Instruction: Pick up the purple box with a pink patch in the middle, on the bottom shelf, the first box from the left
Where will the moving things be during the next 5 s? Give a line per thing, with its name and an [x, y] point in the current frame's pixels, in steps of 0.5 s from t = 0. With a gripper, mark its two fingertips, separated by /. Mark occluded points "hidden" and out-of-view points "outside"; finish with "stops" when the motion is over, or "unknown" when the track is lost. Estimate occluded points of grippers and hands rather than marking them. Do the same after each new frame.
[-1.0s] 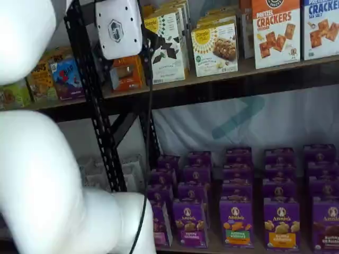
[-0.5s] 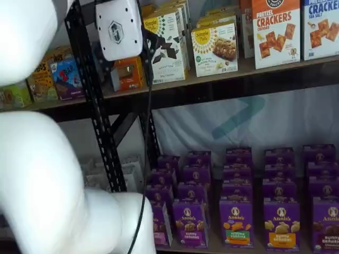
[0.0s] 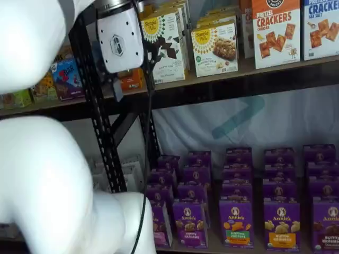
gripper: [120, 96]/[150, 91] [121, 110]/[150, 107] [125, 127]/[153, 126] [129, 147]/[155, 148] [132, 166]/[157, 167] [136, 184]/[160, 184] [141, 200]/[164, 199] [145, 213]/[167, 213] [149, 222]/[171, 221] [149, 222]/[170, 223] [147, 222]/[168, 222]

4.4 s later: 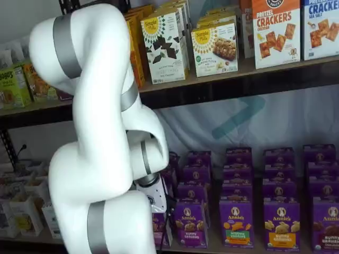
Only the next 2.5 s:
gripper: [150, 222]/[171, 222] [148, 222]/[168, 222] [146, 219]/[166, 219] [147, 214]/[166, 214] [150, 211]/[168, 211] [149, 206]/[166, 206]

